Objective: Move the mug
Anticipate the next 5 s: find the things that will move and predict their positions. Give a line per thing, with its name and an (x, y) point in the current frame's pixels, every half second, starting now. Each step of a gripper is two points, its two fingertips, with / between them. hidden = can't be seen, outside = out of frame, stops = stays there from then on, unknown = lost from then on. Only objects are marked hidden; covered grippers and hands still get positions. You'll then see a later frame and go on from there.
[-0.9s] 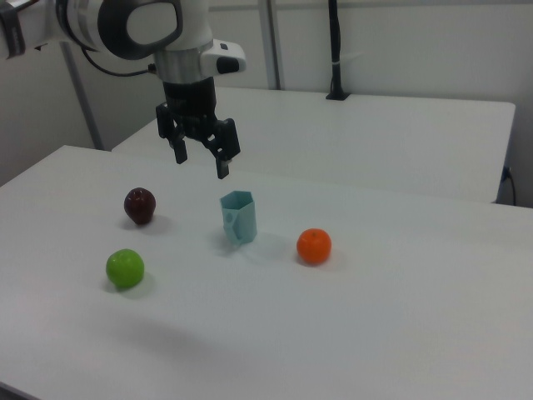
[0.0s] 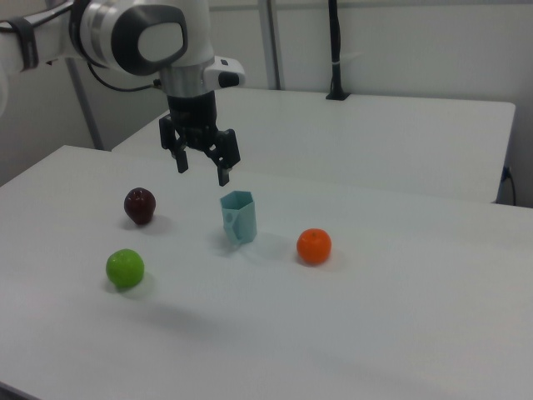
light blue hexagonal mug: (238, 217) (238, 217) (238, 217) (238, 217) (238, 217) (237, 217) (236, 217) (236, 216) (236, 213) (235, 209) (227, 198)
gripper: (225, 183)/(188, 172) (238, 188)/(203, 179) (235, 205)/(201, 199) (238, 215)/(206, 210) (238, 220)/(208, 217) (238, 227)/(217, 226) (235, 229)/(221, 228) (234, 234)/(220, 232) (231, 234)/(222, 233) (232, 221)/(223, 220) (224, 208)/(214, 206)

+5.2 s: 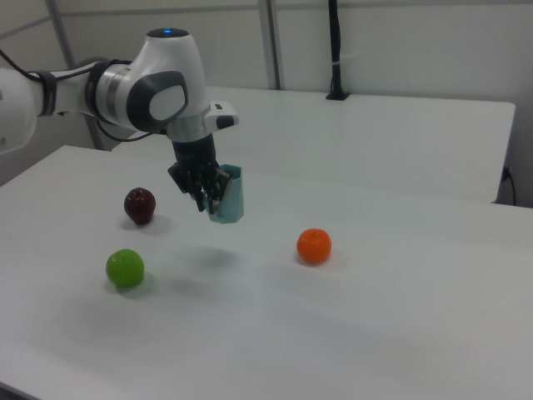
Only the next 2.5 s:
light blue hexagonal mug: (224, 193) (201, 237) (196, 250) (192, 264) (191, 269) (191, 269)
gripper: (215, 213)/(205, 211) (189, 255)/(179, 251) (180, 282)/(170, 279) (179, 286)/(169, 282) (186, 290)/(161, 281) (195, 249)/(162, 238)

